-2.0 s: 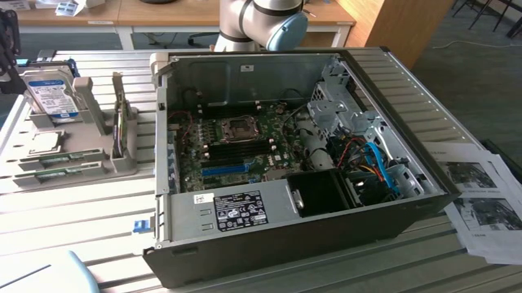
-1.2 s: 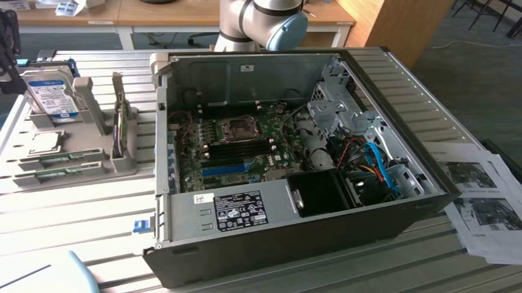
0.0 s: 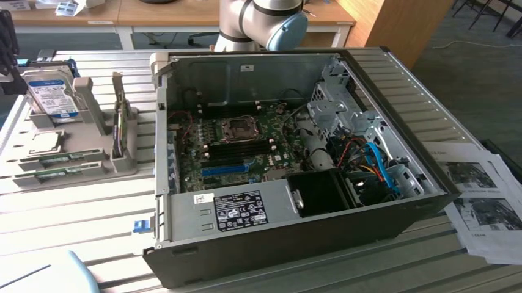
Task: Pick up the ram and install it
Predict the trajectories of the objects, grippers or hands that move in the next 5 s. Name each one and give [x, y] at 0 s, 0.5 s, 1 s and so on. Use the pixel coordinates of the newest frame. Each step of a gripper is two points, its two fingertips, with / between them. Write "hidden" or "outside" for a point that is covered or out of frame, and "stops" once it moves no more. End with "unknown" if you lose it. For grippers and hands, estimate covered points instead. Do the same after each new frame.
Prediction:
black robot gripper: [16, 94]/[19, 92] [16, 95]/[19, 92] [16, 95]/[20, 93] [18, 98]/[21, 95] [19, 99]/[22, 97] [20, 101]/[23, 98] [21, 102]/[24, 100] [22, 103]/[24, 101] [23, 104]/[25, 102] [25, 107]/[28, 105] [28, 111]/[30, 109]

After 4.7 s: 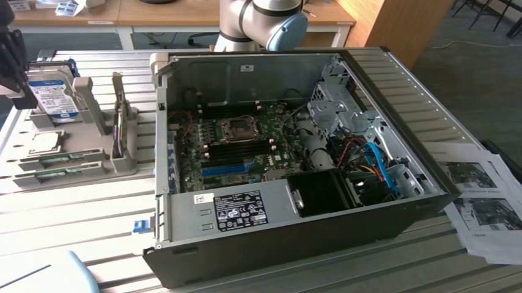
black robot gripper: [27, 109]/[29, 107] [29, 113]/[32, 111] [32, 117]/[35, 115] [35, 121]/[37, 119] [38, 125]/[40, 122] [40, 129]/[43, 126] [43, 132]/[45, 129] [45, 135]/[47, 132] [47, 138]/[49, 135] [49, 141]/[50, 138] [50, 143]/[52, 140]

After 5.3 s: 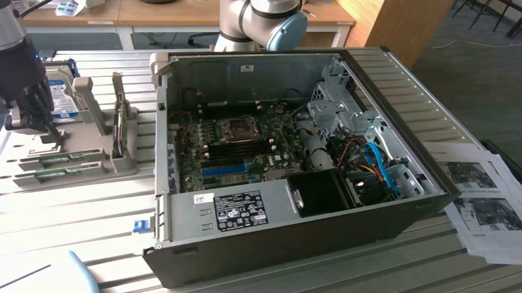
black robot gripper: [51, 143]/[52, 140] [51, 143]/[52, 140] [50, 144]/[52, 141] [50, 146]/[52, 143] [50, 148]/[53, 145] [51, 150]/[54, 147] [52, 151]/[54, 148] stops

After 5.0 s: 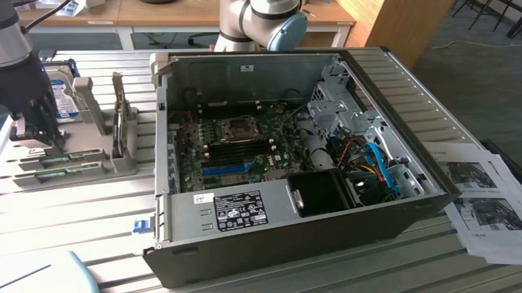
black robot gripper: [54, 154]/[55, 151] [56, 156]/[57, 152] [57, 157]/[59, 154] [58, 158]/[60, 155] [60, 160]/[62, 156] [62, 162]/[63, 158] [61, 163]/[63, 160] [61, 164]/[62, 161] [61, 166]/[63, 163] [62, 168]/[64, 165] [63, 170]/[65, 167]

